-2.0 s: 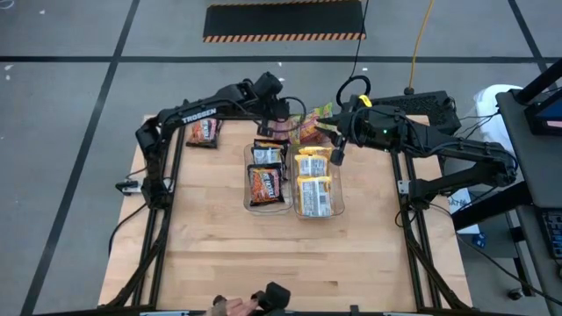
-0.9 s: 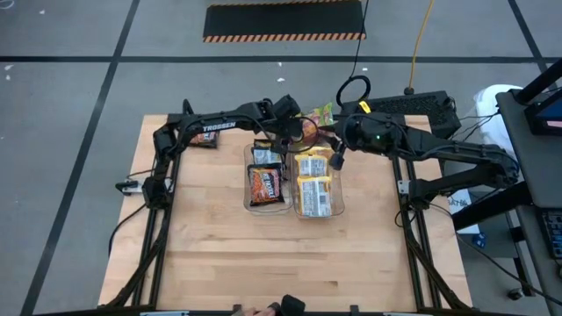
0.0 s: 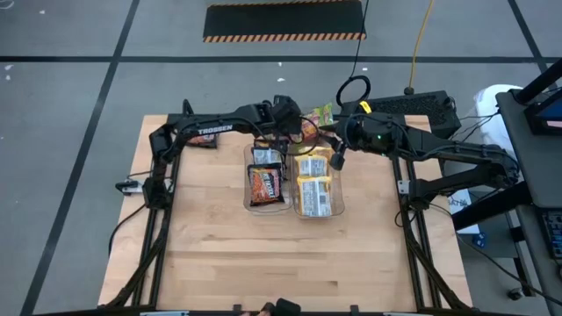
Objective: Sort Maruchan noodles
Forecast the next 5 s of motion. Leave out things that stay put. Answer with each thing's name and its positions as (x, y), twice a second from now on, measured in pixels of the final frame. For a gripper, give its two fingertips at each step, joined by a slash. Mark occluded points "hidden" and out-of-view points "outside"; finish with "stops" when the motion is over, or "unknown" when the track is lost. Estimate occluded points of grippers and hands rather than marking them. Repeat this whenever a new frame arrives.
black and orange noodle packet: (204, 133) (204, 133) (204, 133) (204, 133) (204, 133) (204, 133) (204, 133) (204, 133) (204, 138) (204, 151) (204, 163)
robot's left gripper: (288, 118)/(287, 123) (267, 108)/(269, 113) (214, 107)/(217, 111) (172, 120)/(175, 124) (141, 121)/(145, 125) (148, 121)/(152, 125) (185, 126)/(190, 129) (197, 124)/(197, 125) (203, 128)/(203, 128) (206, 137)/(206, 137) (205, 159)/(206, 159)
robot's right gripper: (317, 134)/(319, 129) (312, 134)/(313, 128) (294, 134)/(295, 127) (238, 107)/(239, 102) (200, 123)/(201, 118) (203, 127)/(203, 123) (221, 131)/(221, 126) (241, 133)/(240, 128) (244, 138)/(243, 133) stops

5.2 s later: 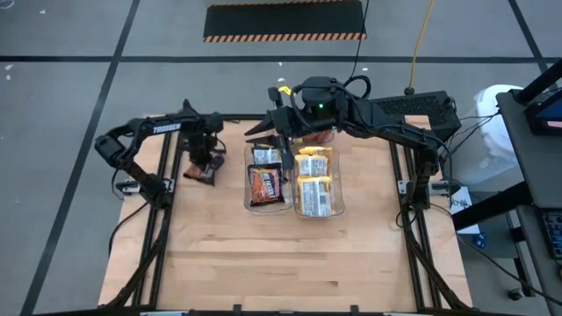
black and orange noodle packet: (204, 169) (211, 192) (219, 218) (224, 225) stops
robot's left gripper: (204, 170)/(204, 170) (211, 195)/(211, 195) (221, 225)/(222, 226) (231, 234)/(231, 234) (224, 211)/(225, 211) (188, 185)/(188, 186) (181, 181)/(181, 181) stops
robot's right gripper: (247, 143)/(246, 137) (249, 146)/(248, 141) (249, 146)/(248, 141) (252, 146)/(251, 141) (252, 155)/(251, 150) (232, 185)/(232, 181) (223, 222)/(222, 218) (244, 231)/(243, 228) (239, 238)/(238, 232) (246, 234)/(246, 227) (248, 235)/(246, 228)

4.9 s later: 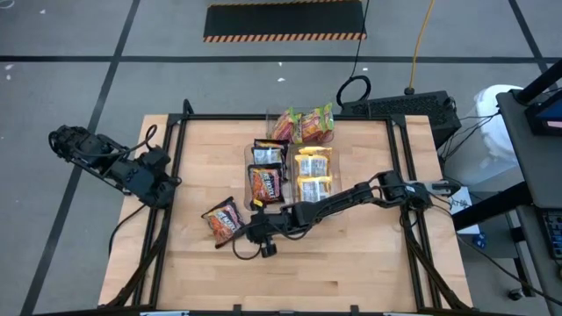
robot's left gripper: (179, 184)/(179, 184) (179, 184)/(179, 184) (180, 187)/(180, 188) (180, 188)/(180, 188) (179, 189)/(179, 190) (178, 191)/(179, 191) (179, 191)/(179, 191) (180, 192)/(180, 192) (178, 195)/(178, 195) stops
robot's right gripper: (248, 235)/(246, 228) (246, 237)/(245, 231) (248, 233)/(247, 227) (246, 227)/(244, 220) (246, 228)/(244, 221) (251, 228)/(249, 222) (253, 236)/(252, 230) (251, 264)/(249, 257) (242, 243)/(243, 236) (245, 241)/(247, 235) (241, 236)/(243, 230)

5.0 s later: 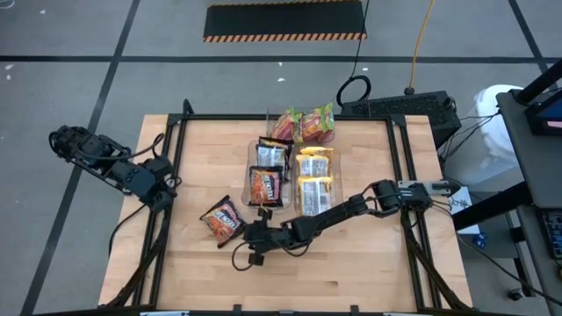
clear tray of pink and green packets: (300, 126) (301, 124) (301, 124) (301, 124) (301, 124) (302, 123) (302, 123) (303, 122) (306, 122) (315, 125) (318, 126)
robot's right gripper: (241, 236)/(243, 230) (248, 229)/(249, 223) (248, 224)/(249, 218) (247, 224)/(248, 218) (248, 221)/(248, 215) (247, 223)/(248, 217) (247, 222)/(248, 216) (247, 219)/(247, 213) (242, 221)/(242, 214) (241, 223)/(241, 217) (228, 244)/(228, 237)

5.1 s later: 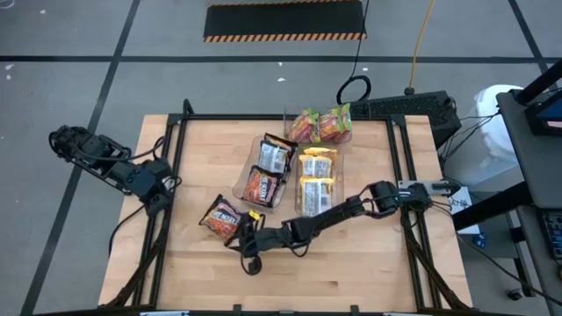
robot's right gripper: (228, 244)/(228, 237) (222, 245)/(221, 237) (228, 247)/(227, 240) (232, 240)/(230, 234) (231, 243)/(229, 238) (230, 238)/(228, 232) (231, 228)/(230, 222) (230, 227)/(230, 225) (228, 224)/(228, 224) (225, 218)/(225, 218) (223, 211)/(223, 211)

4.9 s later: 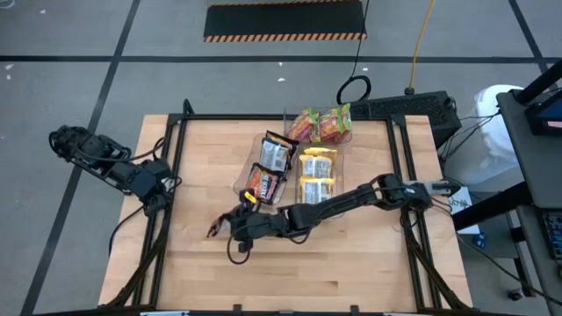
black and orange noodle packet: (225, 224) (225, 205) (236, 196) (248, 187) (255, 188) (260, 190) stops
robot's right gripper: (224, 213)/(224, 213) (228, 195)/(228, 195) (241, 174)/(241, 174) (252, 174)/(252, 174) (256, 181)/(256, 181) (258, 189)/(258, 189) (255, 188)/(255, 188) (256, 172)/(256, 172) (256, 170)/(256, 170) (255, 173)/(255, 173) (252, 179)/(252, 179)

